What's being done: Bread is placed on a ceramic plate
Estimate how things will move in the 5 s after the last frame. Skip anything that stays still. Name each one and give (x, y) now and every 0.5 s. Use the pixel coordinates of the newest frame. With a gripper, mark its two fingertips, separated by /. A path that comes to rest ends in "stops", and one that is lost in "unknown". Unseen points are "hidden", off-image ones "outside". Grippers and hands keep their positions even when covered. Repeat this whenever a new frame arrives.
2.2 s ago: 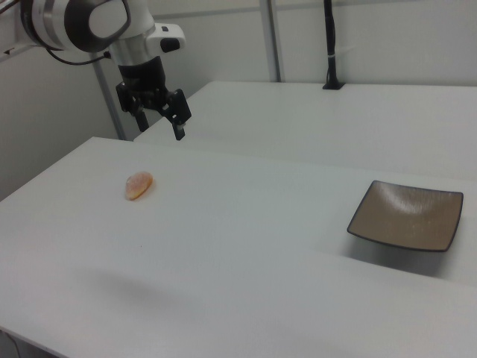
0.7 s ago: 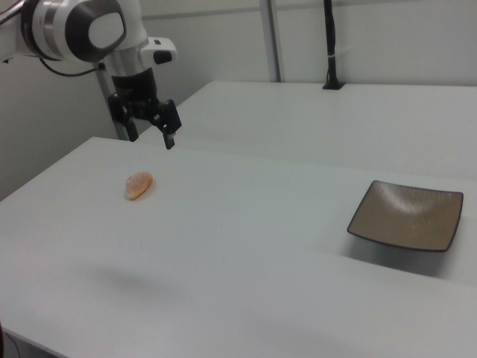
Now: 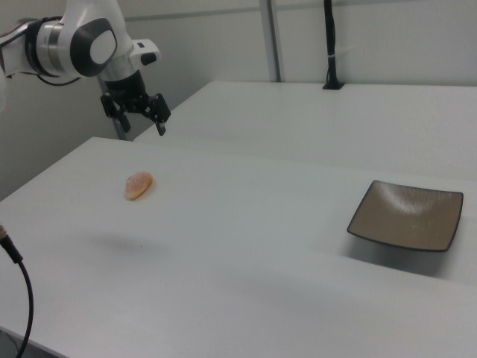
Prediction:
small bread roll: (139, 186) (139, 186) (139, 186) (139, 186) (139, 186) (139, 186) (139, 186) (139, 186) (140, 173) (141, 156) (150, 145)
gripper: (163, 134)/(131, 131) (152, 125)/(122, 122) (150, 133)/(123, 128) (152, 152)/(127, 148) (152, 169)/(127, 166) (150, 173)/(126, 171) (151, 176)/(126, 175) (150, 178)/(133, 178) (144, 177)/(138, 176) (149, 154)/(142, 153) (147, 128)/(140, 126)

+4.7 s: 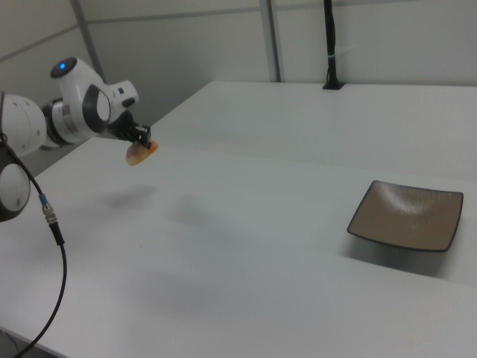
small bread roll: (141, 151) (154, 143) (166, 134) (215, 144) (275, 159) (316, 179) (354, 199) (388, 216) (391, 218) (395, 219) (398, 221)
gripper: (149, 147)/(143, 146) (147, 122)/(141, 120) (170, 127)/(163, 125) (223, 138)/(213, 137) (284, 154)/(274, 152) (348, 158)/(338, 157) (387, 181)/(377, 180) (398, 204)/(387, 203) (419, 203)/(381, 200) (404, 148)/(364, 146) (328, 111)/(288, 106)

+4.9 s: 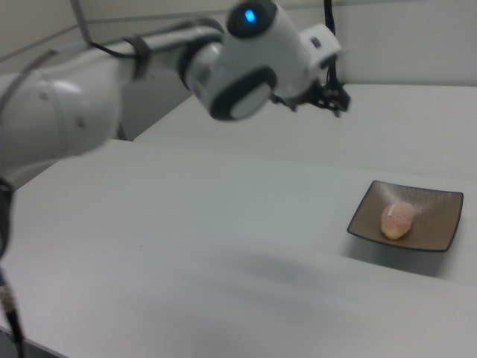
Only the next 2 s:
gripper: (338, 113)/(298, 109) (258, 112)/(222, 97) (178, 134)/(148, 120) (160, 147)/(133, 137) (181, 144)/(150, 137)

